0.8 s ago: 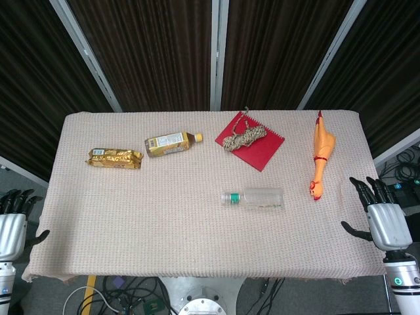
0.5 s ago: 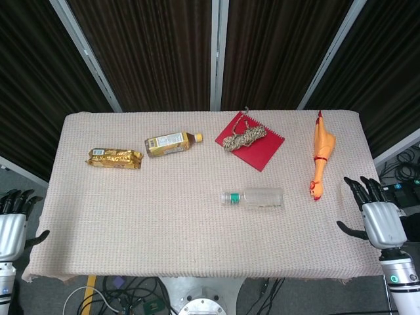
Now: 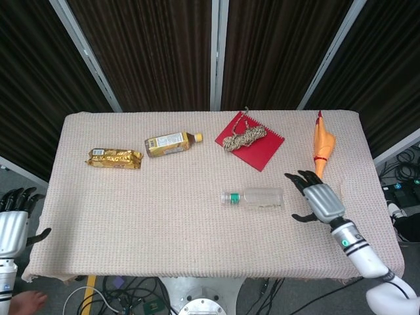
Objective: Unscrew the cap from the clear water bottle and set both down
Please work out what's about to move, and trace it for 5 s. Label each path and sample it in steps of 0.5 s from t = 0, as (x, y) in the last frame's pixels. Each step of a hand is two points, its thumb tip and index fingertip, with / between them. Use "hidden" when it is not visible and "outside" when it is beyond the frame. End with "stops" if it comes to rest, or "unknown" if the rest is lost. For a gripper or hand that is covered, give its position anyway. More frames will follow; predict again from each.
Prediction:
clear water bottle with green label: (253, 198) (253, 198) (249, 197) (239, 196) (199, 192) (190, 190) stops
white bottle cap: (224, 198) (224, 198) (219, 197) (207, 196) (166, 193) (155, 190) stops
left robot hand: (51, 229)/(45, 196) (50, 228)/(44, 195) (66, 220)/(62, 187) (88, 210)/(88, 177) (133, 201)/(138, 167) (152, 199)/(157, 164) (155, 199)/(161, 165) (158, 201)/(164, 165) (157, 201)/(164, 166) (158, 203)/(165, 168) (157, 205)/(163, 178)
right robot hand: (292, 215)/(285, 174) (259, 211)/(247, 175) (251, 208)/(242, 180) (238, 206)/(230, 184) (201, 203)/(191, 180) (191, 201)/(181, 178) stops

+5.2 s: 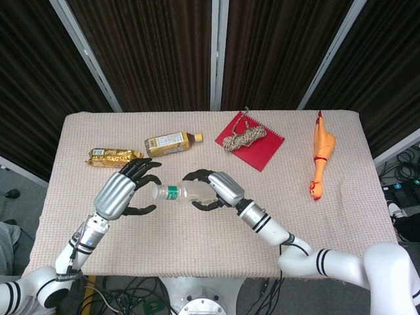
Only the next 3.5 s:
clear water bottle with green label: (190, 192) (190, 192) (190, 192) (190, 192) (196, 192) (221, 188) (227, 185) (224, 186)
white bottle cap: (156, 192) (155, 192) (155, 192) (155, 192) (150, 190) (140, 196) (148, 209) (148, 209)
left robot hand: (156, 206)/(161, 184) (156, 202)/(161, 184) (157, 201)/(162, 185) (157, 200)/(161, 184) (152, 198)/(156, 183) (138, 203)/(144, 187) (139, 214)/(148, 188) (118, 202)/(123, 166)
right robot hand: (192, 202)/(182, 180) (192, 203)/(181, 180) (192, 203)/(182, 180) (192, 203)/(182, 180) (198, 202)/(188, 180) (224, 197)/(214, 175) (231, 195)/(220, 172) (231, 199)/(217, 171)

